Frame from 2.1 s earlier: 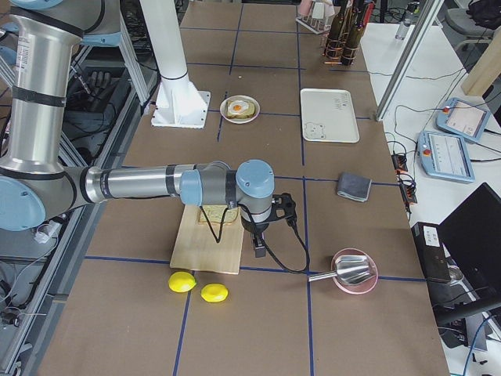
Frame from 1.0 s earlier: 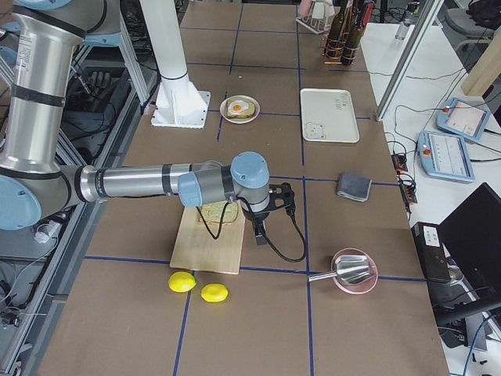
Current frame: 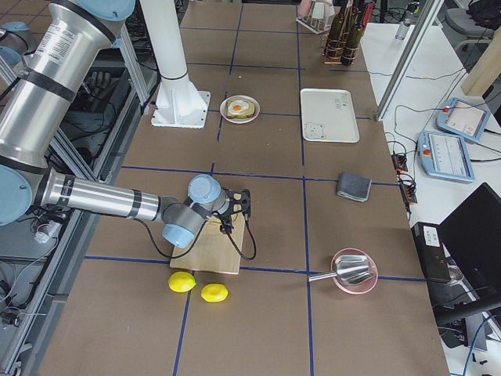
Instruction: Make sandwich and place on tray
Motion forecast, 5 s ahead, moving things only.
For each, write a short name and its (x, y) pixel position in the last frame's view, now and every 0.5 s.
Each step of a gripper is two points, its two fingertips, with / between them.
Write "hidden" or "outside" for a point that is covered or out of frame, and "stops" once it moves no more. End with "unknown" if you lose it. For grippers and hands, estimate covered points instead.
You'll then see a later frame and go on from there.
plain bread slice: (218, 213) (218, 213) (218, 213) (218, 213) (218, 212) hidden hidden hidden hidden hidden (241, 101)
robot's right gripper: (232, 207)/(232, 228) (227, 208)/(227, 226) (225, 213)/(226, 229) (227, 214)/(227, 226) (227, 217)/(228, 220) (228, 207)/(228, 208) (235, 176)/(235, 177) (252, 135)/(252, 136) (250, 102)/(251, 103) (247, 100)/(247, 101) (247, 106)/(247, 107)

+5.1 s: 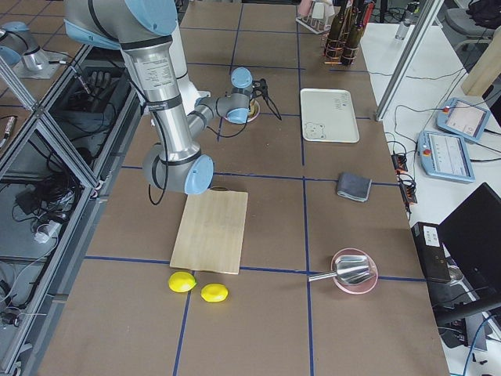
robot's left gripper: outside outside outside outside outside outside (285, 16)/(276, 18) (272, 46)/(266, 48) (258, 77)/(256, 81) (248, 92)/(247, 95) (244, 96)/(243, 99)
robot's right gripper: (247, 107)/(247, 108) (248, 109)/(248, 113) (256, 105)/(257, 120) (273, 120)/(274, 136) (281, 160)/(288, 178) (261, 209)/(268, 232) (241, 235)/(243, 262) (240, 238)/(242, 266) stops

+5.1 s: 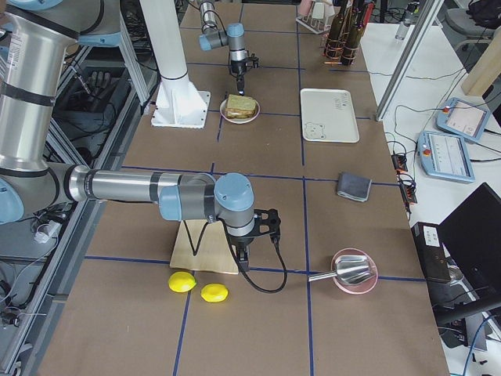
plain bread slice: (241, 104) (241, 105) (241, 105) (252, 101) (280, 95) (309, 95) (319, 101) (328, 108) (332, 110) stops
round white plate: (240, 109) (240, 109) (240, 110) (250, 106) (278, 100) (307, 98) (316, 105) (324, 111) (328, 114) stops
bread slice with fried egg: (240, 109) (240, 109) (240, 110) (251, 106) (278, 100) (307, 99) (316, 105) (324, 111) (328, 114) stops
robot's left gripper: (244, 97)/(243, 99) (242, 98)/(242, 100) (242, 99)/(242, 99) (247, 96)/(247, 96) (278, 88)/(278, 88) (316, 84)/(316, 84) (329, 92)/(329, 92) (327, 98)/(327, 99) (331, 79)/(330, 86) (316, 48)/(311, 56) (301, 10)/(296, 17)
robot's right gripper: (244, 239)/(245, 266) (244, 239)/(245, 267) (246, 241)/(247, 269) (246, 242)/(247, 270) (245, 246)/(246, 274) (241, 252)/(241, 281) (238, 256)/(237, 286) (237, 257)/(236, 287) (236, 259)/(235, 289) (239, 255)/(237, 284) (241, 236)/(241, 264)

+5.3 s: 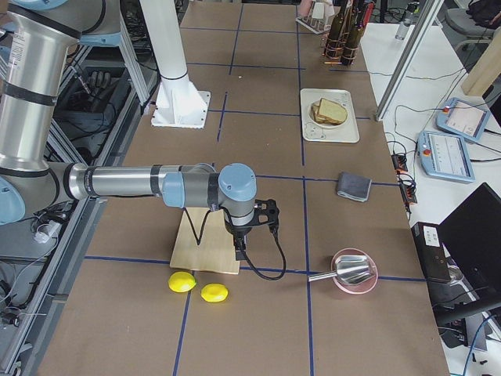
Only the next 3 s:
robot's left gripper: outside/(282, 5) outside outside stops

